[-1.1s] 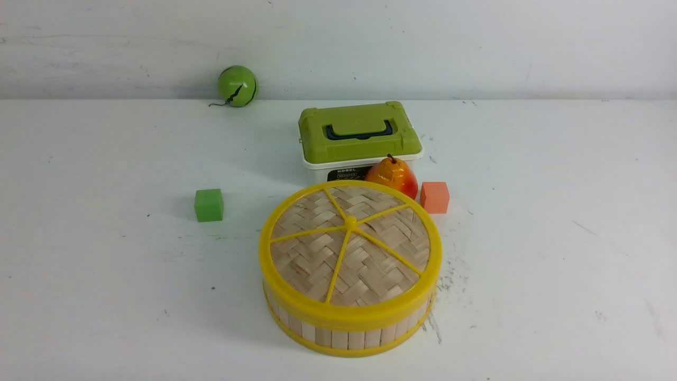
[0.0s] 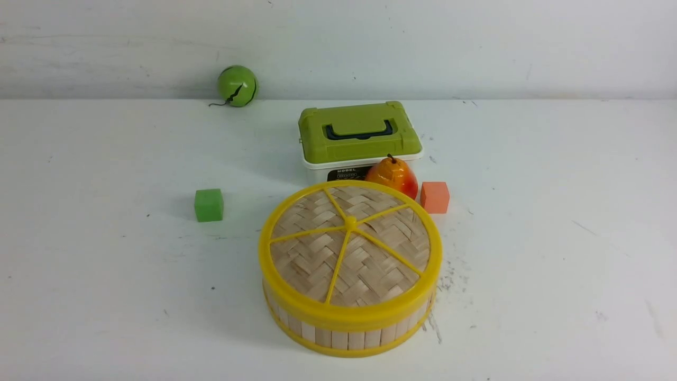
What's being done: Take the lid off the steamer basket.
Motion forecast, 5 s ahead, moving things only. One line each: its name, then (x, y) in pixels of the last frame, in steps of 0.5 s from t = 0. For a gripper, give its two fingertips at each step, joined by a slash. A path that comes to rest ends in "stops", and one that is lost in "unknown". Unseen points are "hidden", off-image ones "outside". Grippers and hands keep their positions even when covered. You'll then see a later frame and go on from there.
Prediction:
yellow-rimmed woven steamer lid: (350, 251) (350, 251) (350, 251) (350, 251) (350, 251) (350, 251) (351, 244) (435, 231) (554, 247) (544, 295) (544, 295)
robot's right gripper: outside outside outside outside (465, 159)/(466, 157) (332, 223)/(362, 201) (343, 230)/(355, 221) (390, 139)/(400, 133) (570, 241)/(581, 239) (538, 270)/(557, 267) (629, 174)/(636, 173)

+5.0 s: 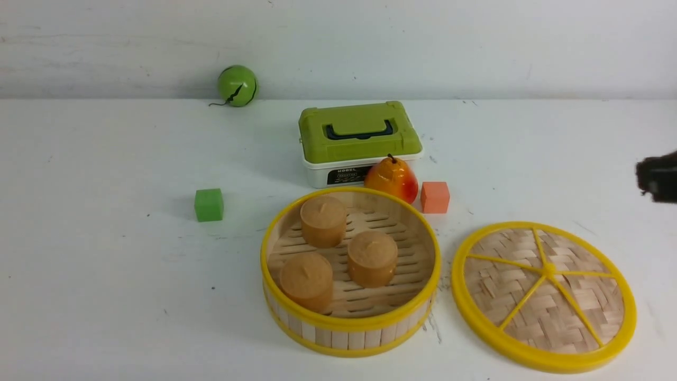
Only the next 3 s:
robot's right gripper: (629, 174)/(636, 173) outside outside outside outside stops

